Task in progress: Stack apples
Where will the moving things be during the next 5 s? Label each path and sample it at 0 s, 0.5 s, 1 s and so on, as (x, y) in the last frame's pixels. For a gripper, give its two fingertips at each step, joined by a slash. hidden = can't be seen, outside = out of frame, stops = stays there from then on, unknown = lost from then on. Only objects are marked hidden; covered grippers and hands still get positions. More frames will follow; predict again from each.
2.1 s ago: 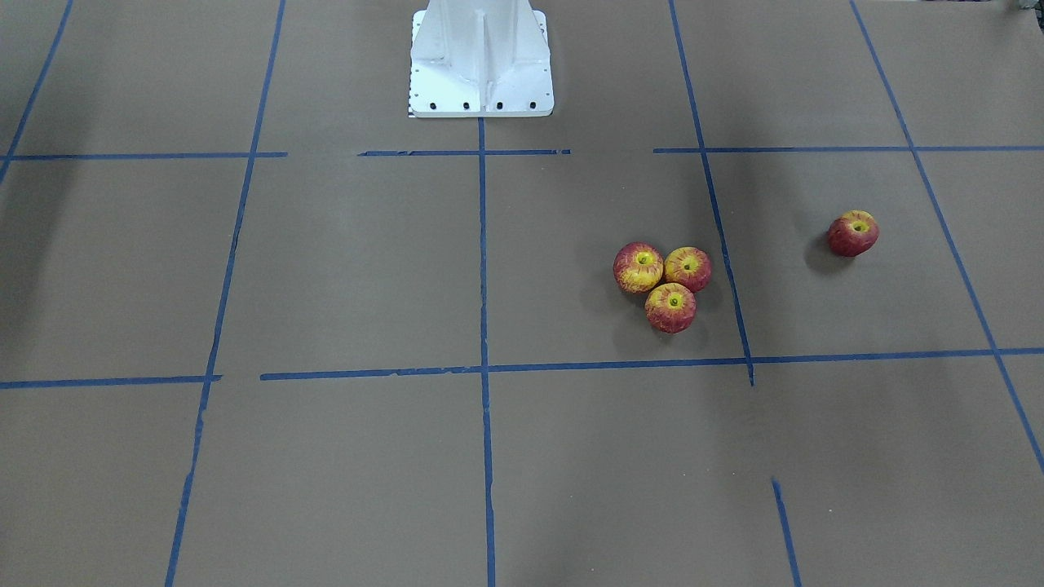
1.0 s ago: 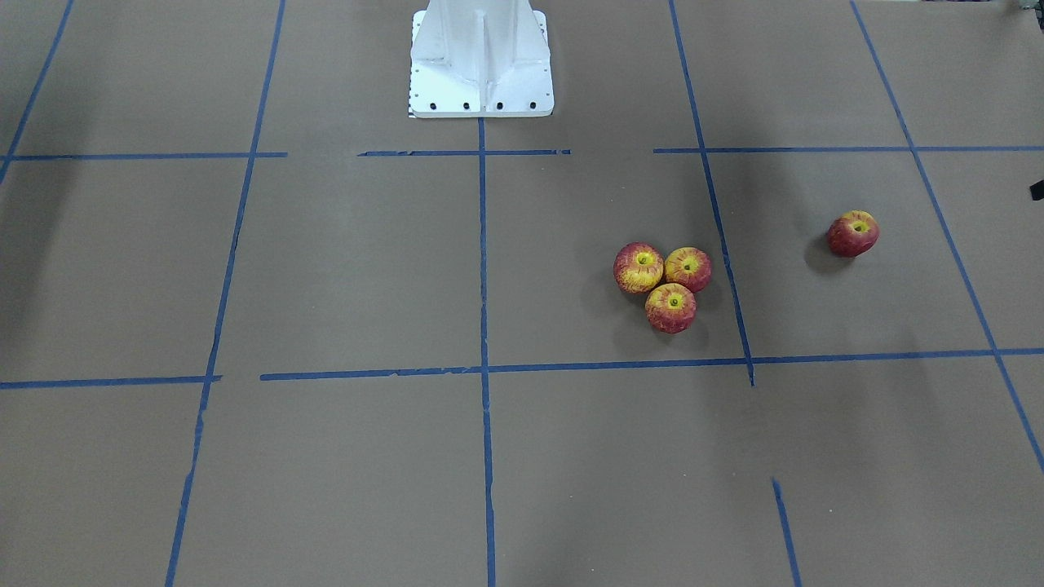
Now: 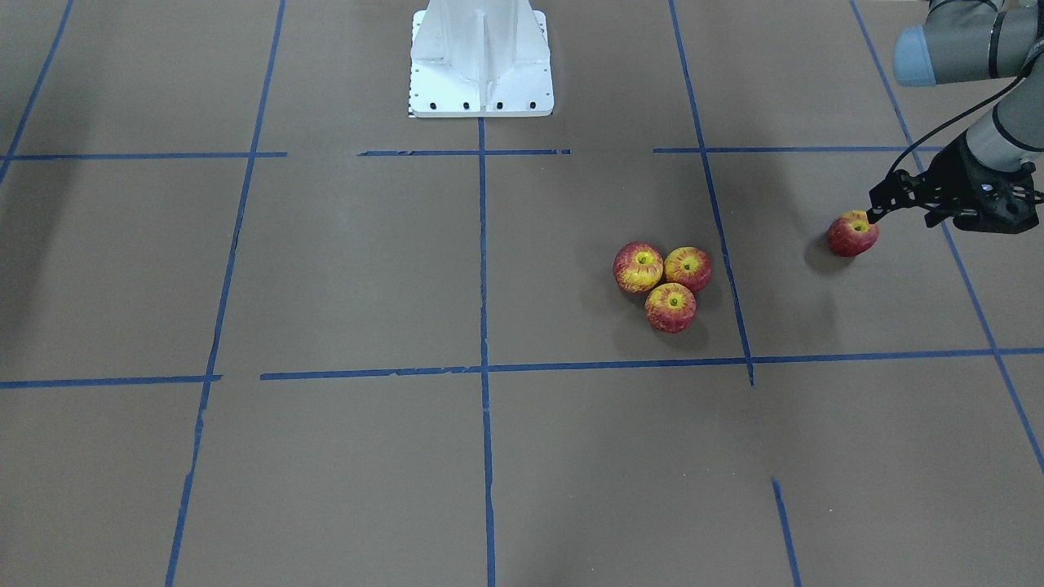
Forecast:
red apple: (851, 233) (851, 233) (851, 233) (842, 234) (830, 235) (818, 236) (762, 244) (715, 251) (695, 256) (680, 260) (679, 261)
robot's left gripper: (923, 223)/(870, 219) (914, 229)/(861, 225) (882, 227)/(831, 225) (875, 232)/(825, 231) (865, 236)/(817, 235) (841, 238)/(802, 236) (776, 249)/(733, 248) (718, 246)/(674, 245) (696, 256)/(654, 253) stops

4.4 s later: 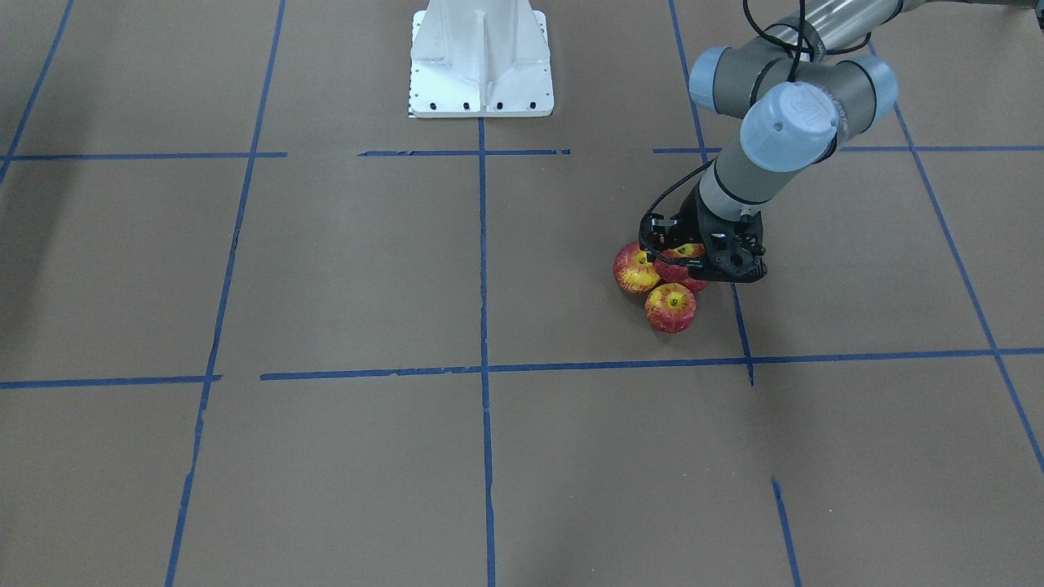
robot's left gripper: (694, 259)/(651, 256) (694, 261)/(652, 258) (694, 265)/(651, 261) (691, 264)/(649, 261) (699, 259)/(644, 255) (717, 219)/(658, 217) (777, 209)/(713, 206) (953, 217)/(881, 205) outside outside outside

